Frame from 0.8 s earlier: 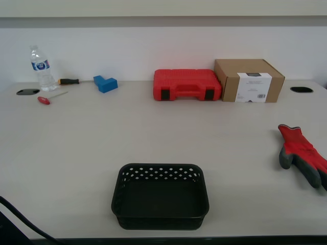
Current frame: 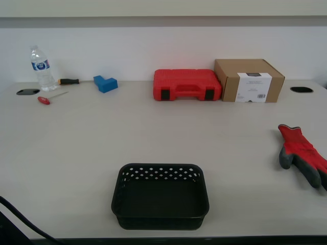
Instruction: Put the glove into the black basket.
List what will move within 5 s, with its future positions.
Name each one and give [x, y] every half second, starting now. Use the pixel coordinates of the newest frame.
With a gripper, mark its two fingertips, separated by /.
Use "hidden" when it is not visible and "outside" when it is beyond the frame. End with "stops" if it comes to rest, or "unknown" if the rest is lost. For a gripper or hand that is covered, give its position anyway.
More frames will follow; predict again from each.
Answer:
robot's right gripper: outside outside [312, 79]/[312, 79] [310, 101]/[310, 101] [312, 120]/[312, 120] [296, 129]/[296, 129] [292, 119]/[292, 119] [306, 136]/[306, 136] [295, 129]/[303, 131] [288, 149]/[308, 152] [291, 150]/[300, 152]

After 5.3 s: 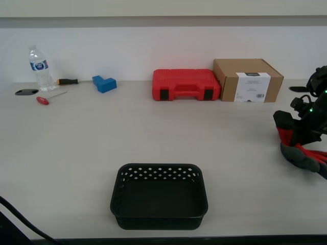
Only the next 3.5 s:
red and gray work glove: [303, 150] [261, 103] [218, 115] [186, 152] [175, 173] [174, 183] [173, 188] [173, 188]
robot's right gripper: [284, 145]/[285, 145] [245, 87]/[245, 87] [190, 76]/[190, 76] [158, 146]/[158, 146] [154, 170]/[154, 170] [147, 168]/[155, 168] [166, 47]/[172, 48] outside

